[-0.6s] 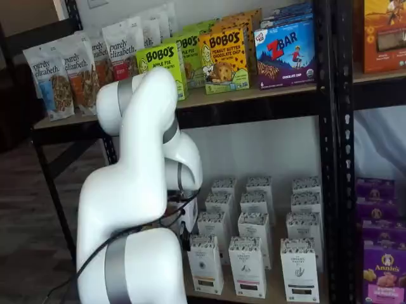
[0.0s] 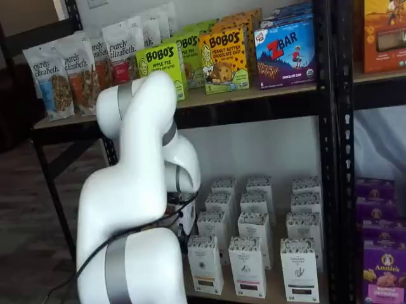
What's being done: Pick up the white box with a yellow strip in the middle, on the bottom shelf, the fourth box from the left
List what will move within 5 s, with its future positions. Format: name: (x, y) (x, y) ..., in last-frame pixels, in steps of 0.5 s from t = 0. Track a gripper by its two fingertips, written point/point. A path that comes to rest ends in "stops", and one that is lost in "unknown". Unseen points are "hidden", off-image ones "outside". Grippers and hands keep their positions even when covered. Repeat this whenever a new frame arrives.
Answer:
gripper: (185, 246)/(191, 228) (189, 246)/(195, 228) (192, 245)/(198, 227) (196, 246)/(202, 228) (198, 247)/(203, 230) (198, 249)/(204, 232) (198, 252)/(204, 235) (198, 253)/(204, 236) (199, 252)/(203, 238) stops

